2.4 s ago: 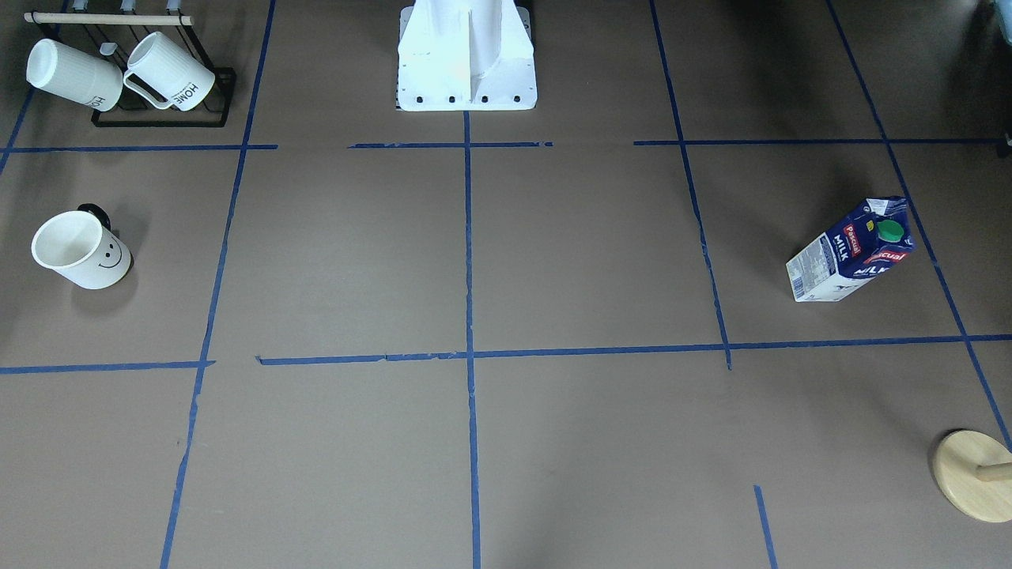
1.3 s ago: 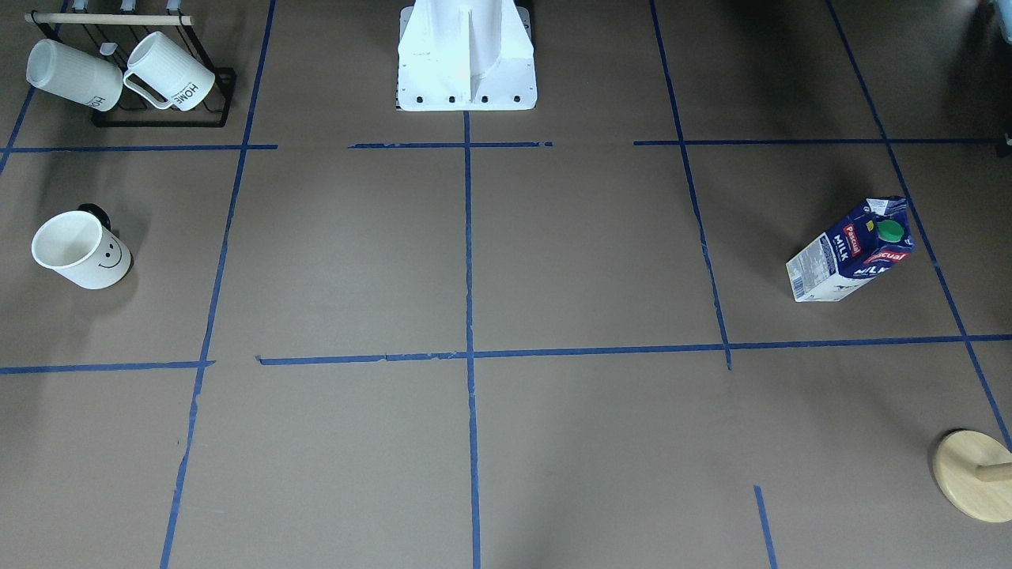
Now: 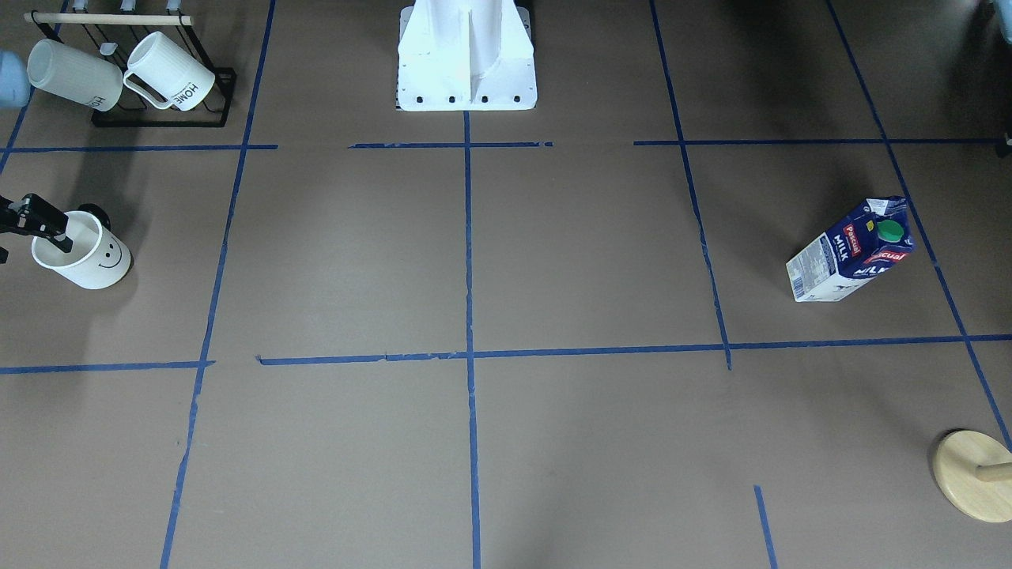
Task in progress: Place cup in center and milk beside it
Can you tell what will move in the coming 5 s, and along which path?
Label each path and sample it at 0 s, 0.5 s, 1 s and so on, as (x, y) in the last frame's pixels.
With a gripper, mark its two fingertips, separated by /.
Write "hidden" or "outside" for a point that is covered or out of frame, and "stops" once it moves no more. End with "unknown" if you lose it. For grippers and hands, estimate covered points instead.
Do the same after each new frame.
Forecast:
white smiley mug with black handle: (82, 248) (82, 248) (92, 254) (123, 272) (250, 288) (330, 290) (400, 289) (446, 289) (443, 291) stops
robot's left gripper: outside/(998, 154) outside/(998, 154) outside/(998, 154) outside/(998, 154) outside/(998, 154) outside/(998, 155) outside/(997, 155) outside/(996, 155) outside/(997, 156) outside/(1003, 169) outside
robot's right gripper: (69, 249)/(10, 260) (78, 257)/(34, 265) (64, 263)/(61, 264) (96, 284)/(93, 285) (221, 305)/(217, 305) (365, 312)/(362, 312) (416, 296)/(413, 296) (426, 295)/(406, 295) (389, 307)/(327, 302) (230, 289)/(155, 291) (9, 256)/outside

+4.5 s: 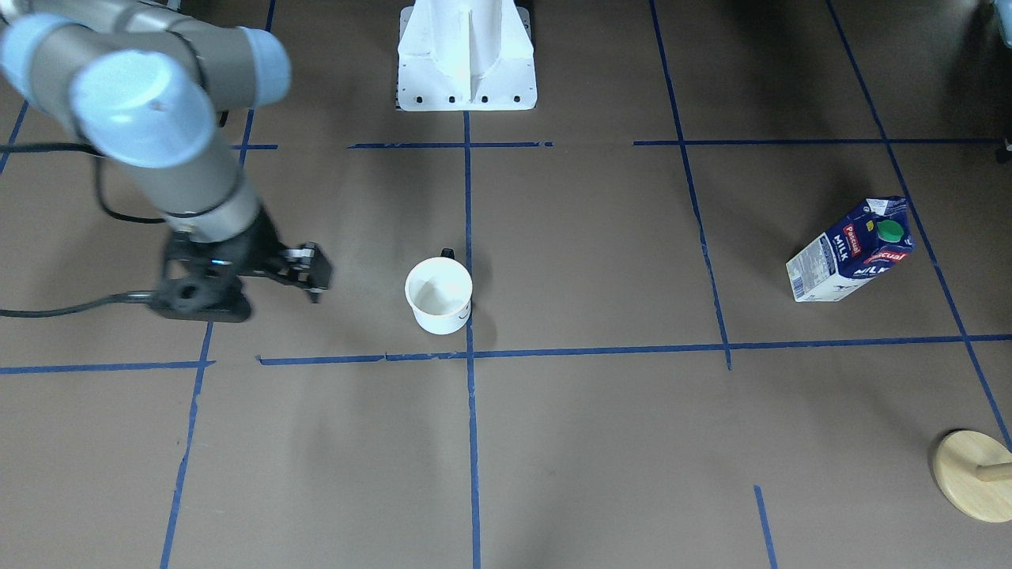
blue and white milk carton: (849, 251) (849, 251) (849, 251) (849, 251) (849, 251) (849, 251) (848, 252) (843, 258) (792, 266) (692, 271) (532, 267)
robot's left gripper: outside/(1002, 166) outside/(1010, 192) outside outside/(991, 192) (961, 216)/(899, 205) (916, 220)/(857, 212) (906, 230)/(849, 225) (881, 237)/(852, 234) (853, 252)/(825, 249) (700, 244)/(671, 243) (546, 244)/(517, 245)
robot's right gripper: (247, 291)/(172, 291) (26, 261)/outside outside outside stops

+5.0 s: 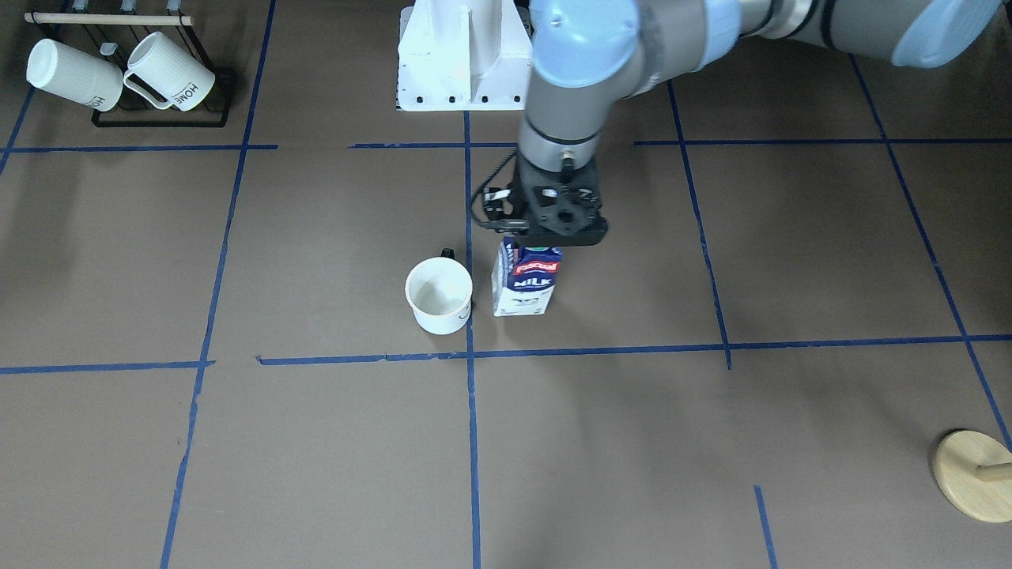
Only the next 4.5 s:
blue and white milk carton: (527, 267) (508, 269) stops
robot's left gripper: (544, 244)/(515, 245) (520, 250)/(492, 252) (525, 248)/(483, 250) (547, 229)/(480, 229) (688, 208)/(614, 199) (921, 210)/(846, 191) outside/(1006, 162) outside outside outside

